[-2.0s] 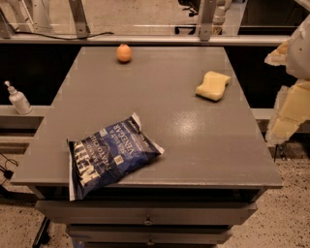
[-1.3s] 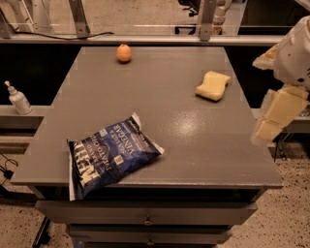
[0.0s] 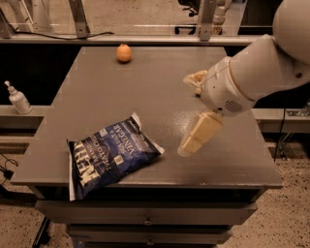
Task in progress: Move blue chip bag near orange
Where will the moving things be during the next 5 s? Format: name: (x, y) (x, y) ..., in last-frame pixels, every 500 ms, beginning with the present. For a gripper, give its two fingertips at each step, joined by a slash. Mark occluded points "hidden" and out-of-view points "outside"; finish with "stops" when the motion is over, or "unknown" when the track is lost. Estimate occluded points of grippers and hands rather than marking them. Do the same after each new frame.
blue chip bag: (110, 155) (110, 155) (110, 155) (108, 155) (102, 152) (107, 142) (119, 125) (121, 124) (132, 115) (143, 101) (150, 88)
robot gripper: (182, 154)/(184, 80) (165, 159)/(168, 89) (145, 170)/(148, 103) (134, 165)/(137, 117) (130, 155)/(134, 128) (135, 137)/(138, 120) (142, 114)/(145, 100) (144, 113)/(147, 99) (153, 105)/(156, 91) (163, 92)/(166, 79) (169, 78)/(171, 67)

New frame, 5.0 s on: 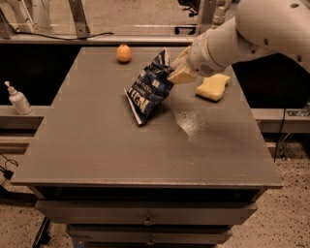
blue chip bag: (150, 88) (155, 74) (161, 63) (166, 54) (166, 49) (163, 46) (159, 46) (158, 47) (159, 48) (160, 49) (162, 51)
robot gripper: (169, 78)/(171, 67) (173, 66)/(175, 55) (176, 57)/(180, 47) (180, 50)/(184, 40) (178, 45)/(182, 37) (174, 43)/(177, 35) (170, 43)/(173, 35) (169, 45)/(173, 36) (167, 50)/(174, 35) (163, 57)/(174, 32) (159, 63)/(175, 29)

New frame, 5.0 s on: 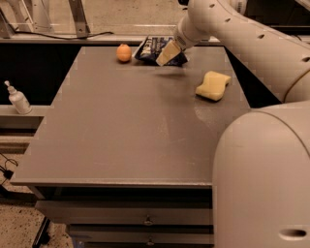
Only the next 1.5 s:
robot gripper: (159, 63)/(175, 29) (160, 66)/(178, 27) (170, 69)/(190, 23) (180, 71)/(201, 19)

